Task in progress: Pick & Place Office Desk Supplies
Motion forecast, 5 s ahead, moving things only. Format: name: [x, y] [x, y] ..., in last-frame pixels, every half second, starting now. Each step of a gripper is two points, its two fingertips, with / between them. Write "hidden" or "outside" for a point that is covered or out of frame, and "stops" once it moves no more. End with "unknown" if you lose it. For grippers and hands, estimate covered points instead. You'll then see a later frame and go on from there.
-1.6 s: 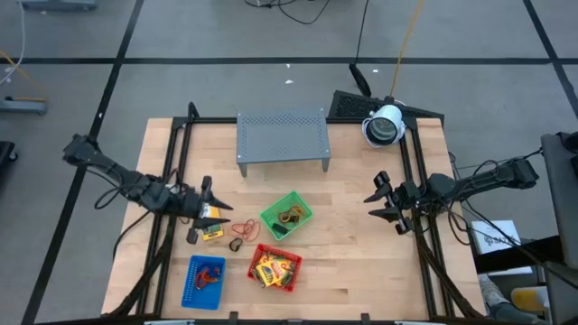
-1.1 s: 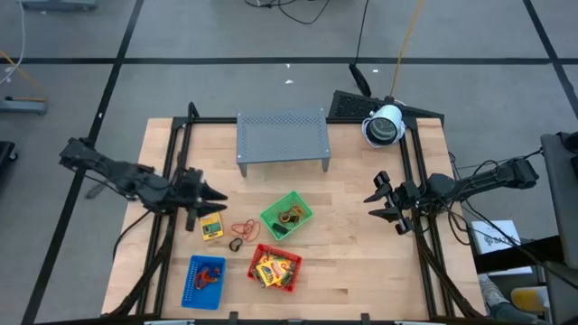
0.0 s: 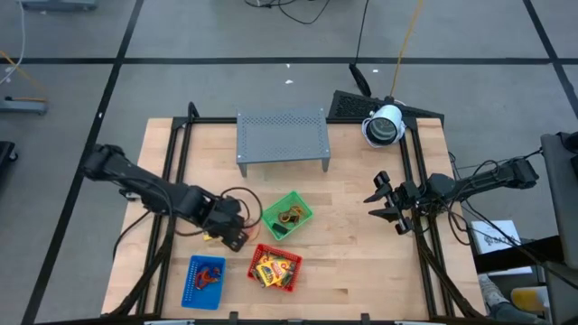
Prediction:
robot's left gripper: [227, 232]/[234, 238] [228, 237]/[235, 242] [225, 236]/[232, 240] [227, 239]/[234, 244] [230, 242]/[233, 244] [238, 247]/[238, 247] [251, 219]/[251, 220] [280, 214]/[280, 214] [281, 209]/[281, 210] [281, 211]/[282, 212] [280, 208]/[285, 216]

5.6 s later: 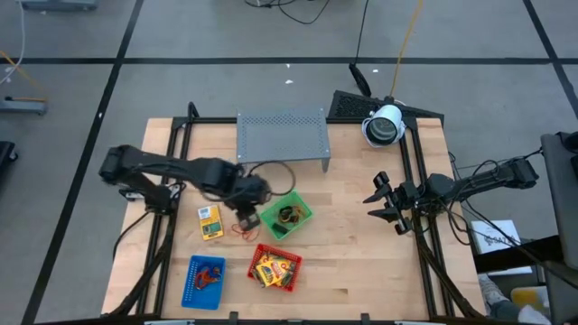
robot's left gripper: [246, 203]/[251, 211] [226, 224]/[229, 232] [221, 232]/[222, 243] [225, 226]/[226, 238] [226, 227]/[228, 239] [229, 228]/[232, 238] [227, 228]/[230, 234] [220, 241]/[220, 241] [225, 241]/[225, 241] [252, 217]/[252, 217] [281, 214]/[281, 214]

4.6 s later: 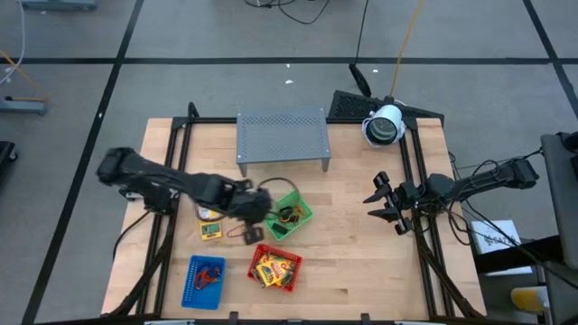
robot's left gripper: [263, 215]/[263, 216] [281, 215]/[281, 216] [281, 215]/[282, 216] [285, 219]/[286, 222] [277, 206]/[280, 217] [271, 204]/[274, 214] [256, 207]/[258, 218] [244, 231]/[247, 240] [237, 224]/[243, 231] [238, 233]/[246, 238] [237, 226]/[245, 231]

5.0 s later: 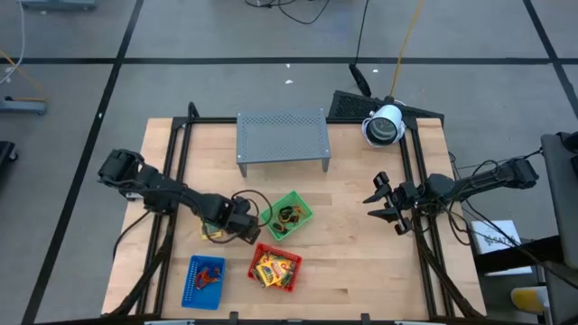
robot's left gripper: [237, 226]/[245, 231] [237, 225]/[245, 229] [240, 228]/[248, 232] [241, 230]/[242, 230] [233, 232]/[233, 232] [242, 225]/[242, 225] [275, 207]/[275, 207] [284, 215]/[284, 215] [283, 215]/[283, 216] [281, 211]/[285, 219] [287, 209]/[292, 219]

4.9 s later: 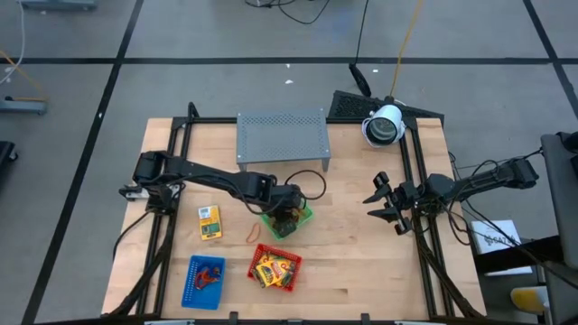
robot's left gripper: [286, 211]/[290, 221] [289, 204]/[294, 215] [265, 213]/[269, 224] [238, 217]/[246, 227] [243, 231]/[253, 238] [245, 237]/[255, 243] [243, 228]/[254, 234] [246, 229]/[256, 235] [247, 229]/[257, 235] [243, 232]/[258, 242] [242, 233]/[258, 244]

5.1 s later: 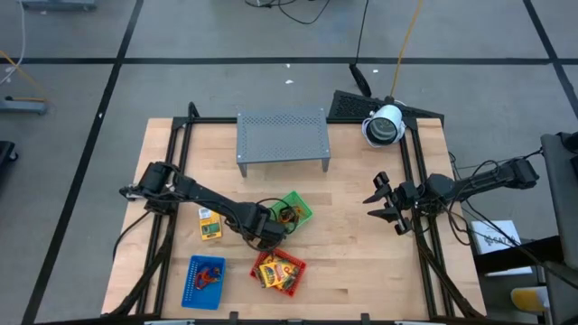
robot's left gripper: [242, 233]/[258, 244] [241, 234]/[257, 245] [246, 237]/[257, 245] [250, 239]/[254, 242] [252, 238]/[252, 239] [250, 237]/[250, 238] [244, 228]/[244, 228] [267, 218]/[267, 218] [283, 215]/[283, 215] [285, 213]/[286, 215] [282, 212]/[288, 222]

